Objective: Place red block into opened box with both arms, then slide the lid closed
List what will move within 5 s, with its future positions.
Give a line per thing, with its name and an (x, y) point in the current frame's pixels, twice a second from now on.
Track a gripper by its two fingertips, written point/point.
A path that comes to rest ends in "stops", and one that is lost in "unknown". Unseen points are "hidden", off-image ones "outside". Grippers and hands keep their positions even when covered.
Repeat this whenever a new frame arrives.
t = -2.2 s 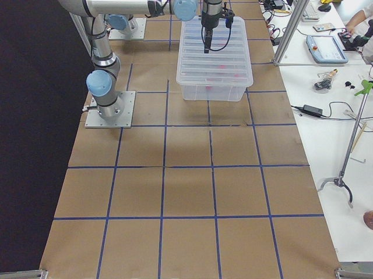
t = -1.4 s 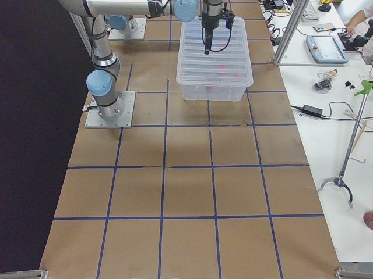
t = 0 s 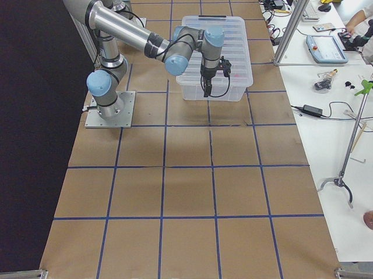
clear plastic box lid: (214, 50) (214, 55) (214, 60) (215, 64) (217, 69) (217, 73) stops
robot's left gripper: outside outside outside outside outside outside (212, 7)/(200, 8) (213, 19)/(201, 18) (209, 26)/(198, 25) (208, 28)/(200, 27) (208, 23)/(203, 23)
robot's right gripper: (204, 83)/(206, 96) (205, 89)/(207, 103) (204, 96)/(207, 110) (207, 105)/(211, 119) (211, 110)/(216, 124) (210, 115)/(214, 130) (213, 108)/(217, 123) (215, 75)/(215, 89) (212, 40)/(211, 52) (206, 31)/(204, 42) (203, 33)/(202, 45)

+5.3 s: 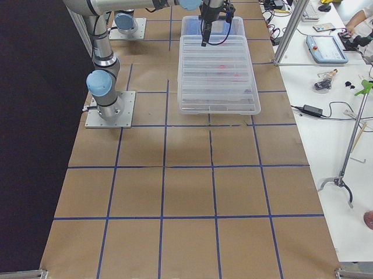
robot's left gripper: (209, 15)/(204, 15) (210, 6)/(205, 6) (209, 16)/(204, 17) (208, 31)/(203, 31) (209, 41)/(204, 41) (208, 47)/(203, 47) (211, 42)/(202, 43) (211, 19)/(198, 20) outside/(196, 3) outside outside
robot's right gripper: (204, 34)/(203, 46) (204, 34)/(203, 46) (204, 35)/(203, 47) (204, 35)/(202, 47) (204, 35)/(202, 47) (205, 39)/(204, 51) (208, 65)/(207, 79) (212, 101)/(211, 117) (213, 121)/(213, 137) (210, 121)/(209, 137) (208, 116)/(207, 132)

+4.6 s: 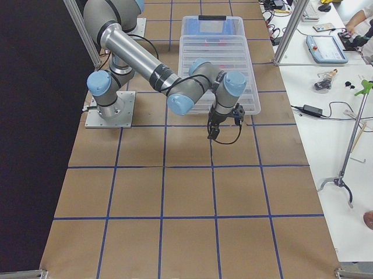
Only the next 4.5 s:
clear plastic box lid: (217, 73) (217, 71) (217, 67) (216, 62) (216, 57) (215, 52) stops
robot's right gripper: (209, 121)/(209, 137) (207, 115)/(207, 131) (208, 109)/(208, 125) (210, 101)/(210, 117) (209, 94)/(210, 109) (208, 88)/(210, 102) (209, 85)/(211, 99) (212, 71)/(213, 85) (208, 48)/(207, 61) (203, 38)/(201, 50)

